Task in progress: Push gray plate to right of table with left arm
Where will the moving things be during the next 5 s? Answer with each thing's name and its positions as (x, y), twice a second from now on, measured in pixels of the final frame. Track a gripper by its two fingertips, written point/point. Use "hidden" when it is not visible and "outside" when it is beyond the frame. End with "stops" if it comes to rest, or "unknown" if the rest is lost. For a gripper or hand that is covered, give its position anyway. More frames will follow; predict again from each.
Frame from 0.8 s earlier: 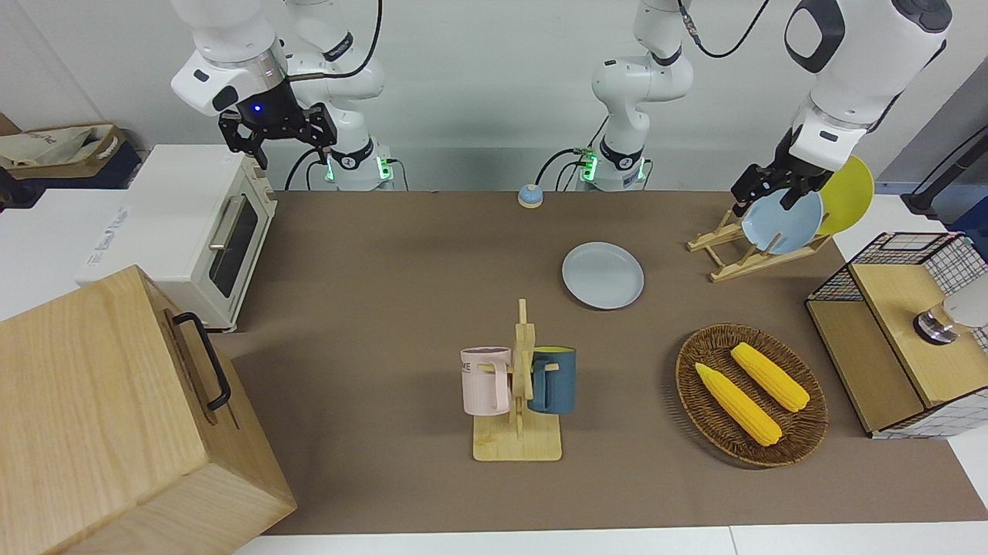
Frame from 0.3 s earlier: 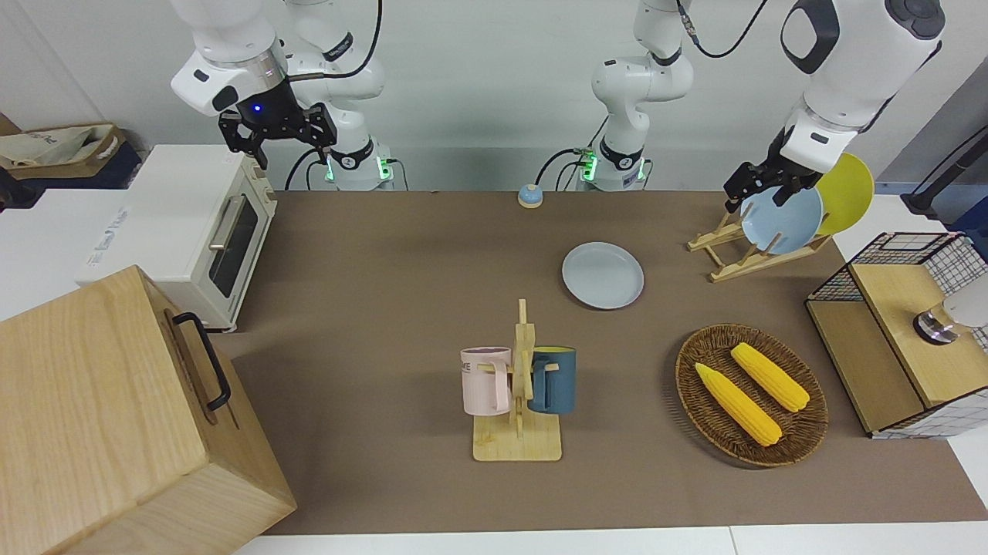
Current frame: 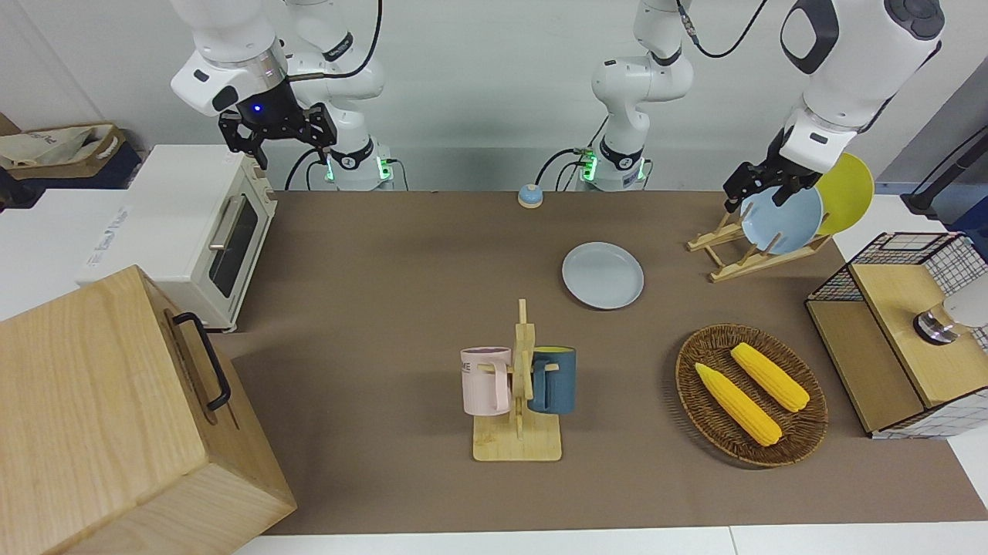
gray plate: (602, 274) (602, 274) (602, 274) (602, 274) (602, 274) (602, 275) (603, 276) (603, 277) (604, 279) (589, 282) (542, 286)
right gripper: (730, 211)/(778, 205) (727, 213)/(775, 206) (700, 232)/(742, 225) (671, 252)/(706, 244) (648, 262)/(682, 254) (630, 269)/(662, 260) (632, 271)/(651, 265) (634, 273)/(641, 270) (634, 273)/(639, 271) (619, 274)/(623, 273) (573, 277)/(578, 276)

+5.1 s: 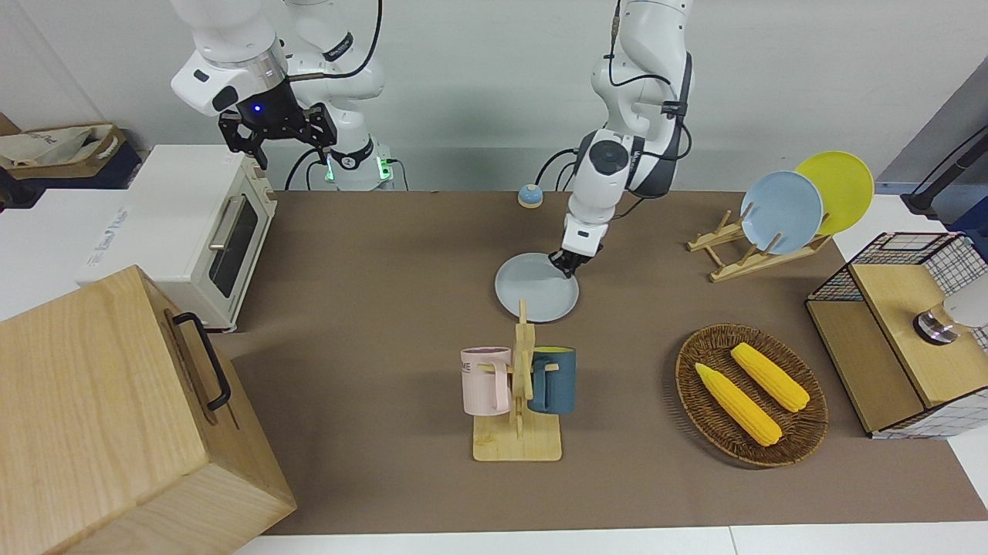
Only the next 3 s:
gray plate: (536, 287) (492, 287) (461, 287) (449, 288) stops
right gripper: (567, 277)/(571, 276) (523, 275)/(528, 273) (492, 274)/(504, 269) (481, 276)/(508, 264) (501, 273)/(541, 257) (600, 252)/(646, 240) (681, 231)/(729, 223)

